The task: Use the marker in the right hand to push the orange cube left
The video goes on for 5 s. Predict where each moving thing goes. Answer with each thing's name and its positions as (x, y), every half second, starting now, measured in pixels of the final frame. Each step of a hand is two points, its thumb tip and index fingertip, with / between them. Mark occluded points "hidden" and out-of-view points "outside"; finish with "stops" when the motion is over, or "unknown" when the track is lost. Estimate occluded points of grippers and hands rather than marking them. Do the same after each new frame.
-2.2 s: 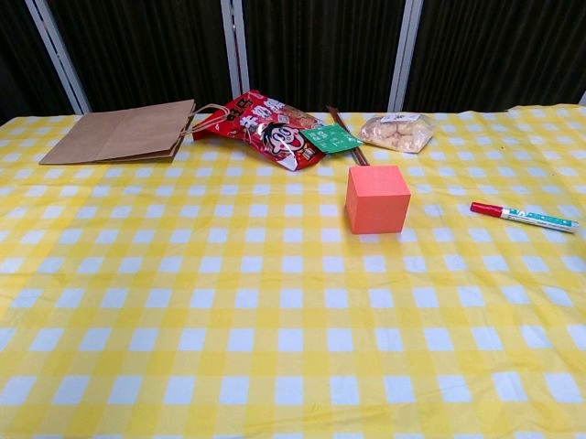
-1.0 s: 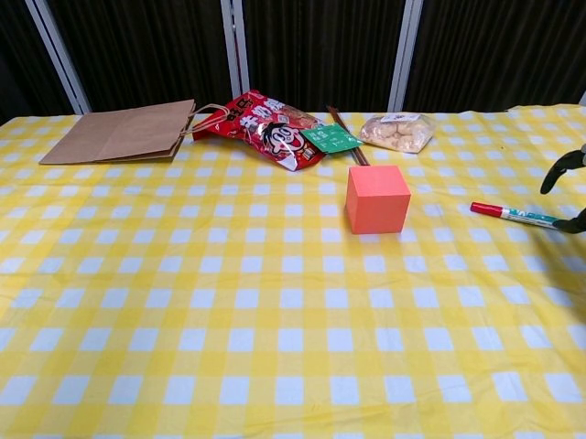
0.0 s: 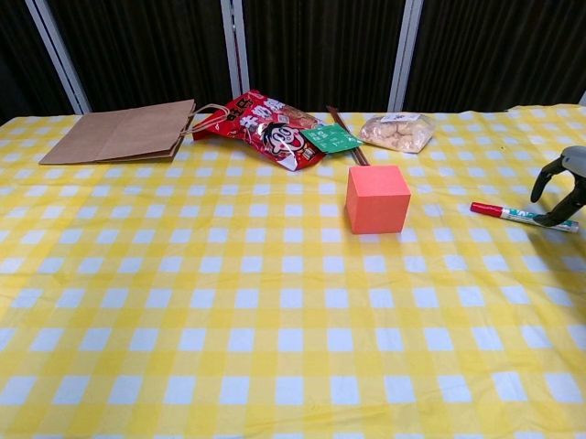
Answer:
red-capped marker: (525, 217) (525, 217) (524, 219) (522, 212) (532, 191) (527, 183) (483, 192) (441, 190) (415, 194) (427, 198) (432, 199)
orange cube: (377, 199) (377, 199) (377, 199) (377, 199) (377, 199) (377, 199) (377, 199) (369, 200) (340, 203) stops
right robot hand: (535, 219)/(533, 200) (531, 223)/(530, 206) (525, 227)/(531, 214) (523, 219)/(531, 207) (534, 198)/(541, 185) (532, 190)/(536, 177) (488, 198)/(491, 184) (448, 197)/(450, 184) (423, 201)/(424, 187) (433, 204)/(435, 190) (439, 207)/(440, 192)

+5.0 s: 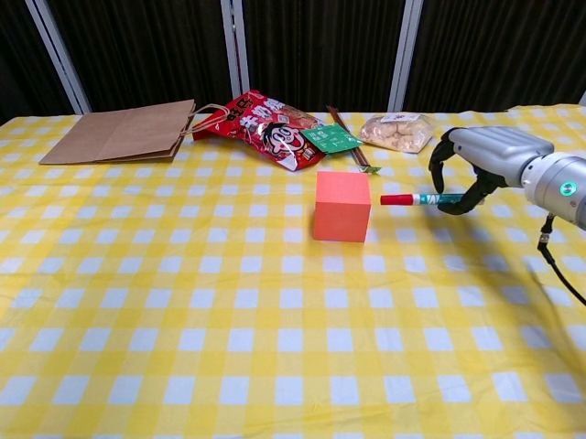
red-capped marker: (432, 199) (391, 207) (369, 211) (389, 211) (388, 222) (351, 222) (315, 219) (303, 213) (293, 208) (345, 205) (429, 196)
orange cube: (342, 207) (315, 209) (287, 210) (287, 210) (287, 210) (267, 207) (246, 202) (237, 196) (228, 192) (232, 197) (232, 197)
right robot hand: (439, 207)/(440, 192) (398, 215)/(400, 200) (377, 218)/(378, 203) (396, 219)/(397, 204) (395, 230)/(397, 214) (357, 230)/(359, 214) (321, 226)/(323, 212) (310, 220)/(313, 205) (298, 216)/(302, 201) (351, 213)/(354, 198) (435, 203)/(437, 189)

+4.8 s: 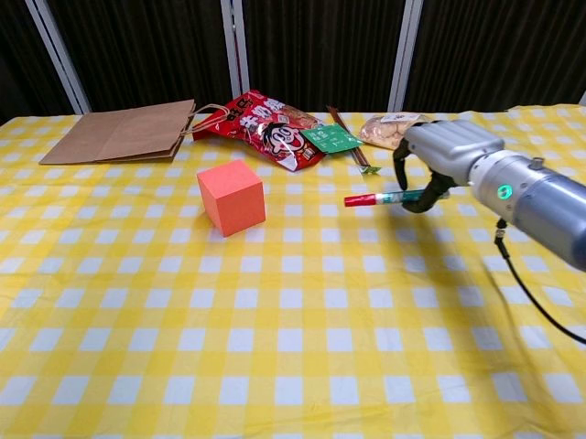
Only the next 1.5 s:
red-capped marker: (396, 197) (478, 195) (497, 201) (493, 208)
right robot hand: (403, 205)/(405, 189) (483, 201)/(486, 187) (506, 202)/(502, 193) (531, 196)/(508, 165)

